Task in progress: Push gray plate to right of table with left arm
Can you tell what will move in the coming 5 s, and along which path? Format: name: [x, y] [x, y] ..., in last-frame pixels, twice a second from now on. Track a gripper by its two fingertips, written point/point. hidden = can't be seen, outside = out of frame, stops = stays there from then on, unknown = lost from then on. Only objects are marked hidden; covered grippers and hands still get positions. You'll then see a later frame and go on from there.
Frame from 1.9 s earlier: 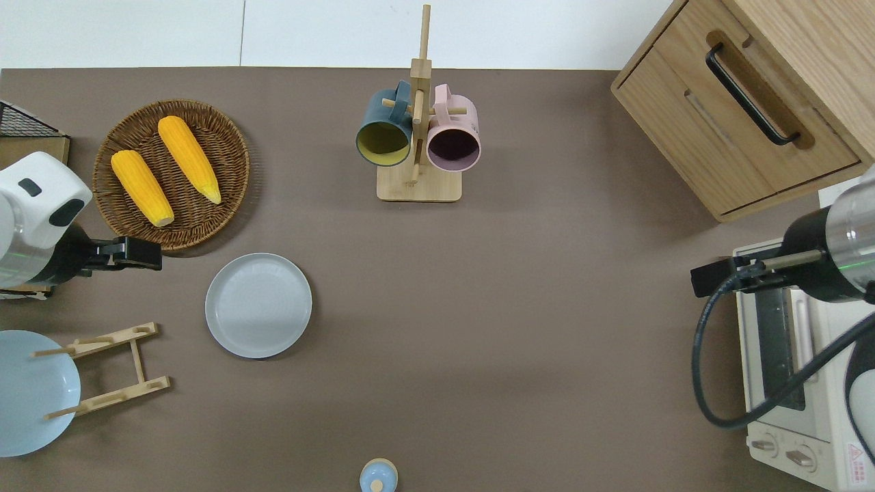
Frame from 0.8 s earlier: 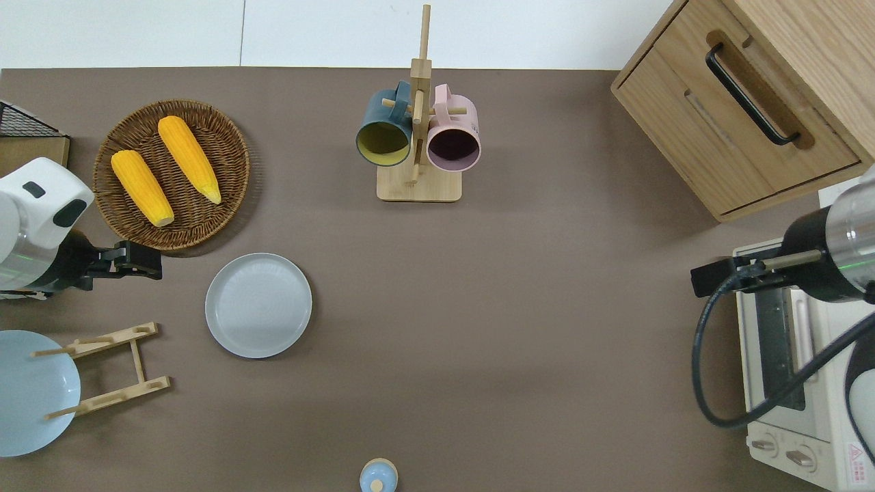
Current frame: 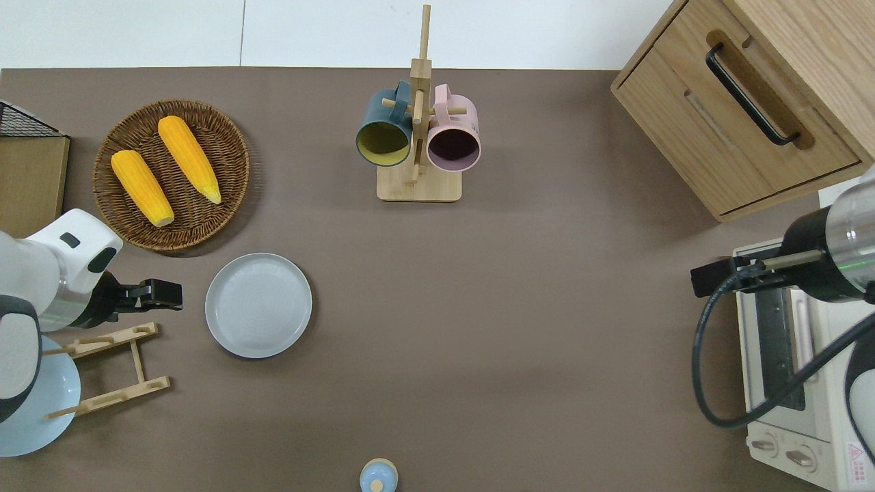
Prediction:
gray plate: [258, 305] [258, 305] [258, 305] [258, 305] [260, 313] [261, 323] [268, 320] [307, 316] [354, 314] [407, 312] [459, 310]
robot's left gripper: [178, 304]/[119, 316] [204, 319]/[151, 333] [220, 332]/[171, 345] [227, 329]/[180, 341] [226, 330]/[187, 340] [217, 331]/[212, 332] [221, 332]/[219, 332] [265, 334]/[263, 334] [313, 336]/[311, 337] [367, 335]/[366, 336] [420, 335]/[418, 336]

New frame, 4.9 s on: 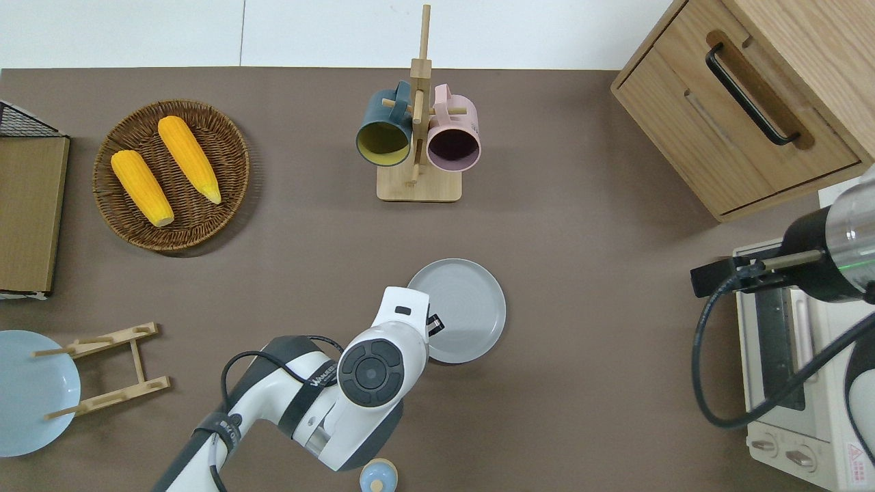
gray plate: [454, 310] [494, 305] [531, 301] [542, 302] [553, 304] [561, 305] stops
robot's left gripper: [415, 336]/[414, 337] [455, 331]/[453, 332] [495, 331]/[494, 332] [518, 333]/[517, 334] [523, 333]/[521, 334] [523, 321]/[508, 334] [515, 293]/[479, 326] [460, 264]/[417, 294] [396, 248]/[341, 274] [305, 253]/[239, 271] [222, 251]/[150, 265]

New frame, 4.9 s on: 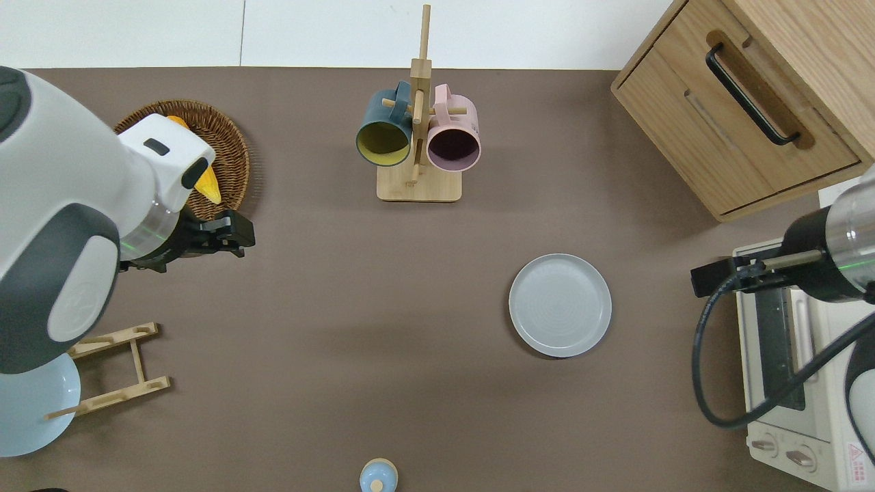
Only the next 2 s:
robot's left gripper: [240, 250]/[169, 265] [162, 252]/[90, 265] [116, 254]/[46, 260] [153, 275]/[81, 275] [152, 300]/[77, 300]

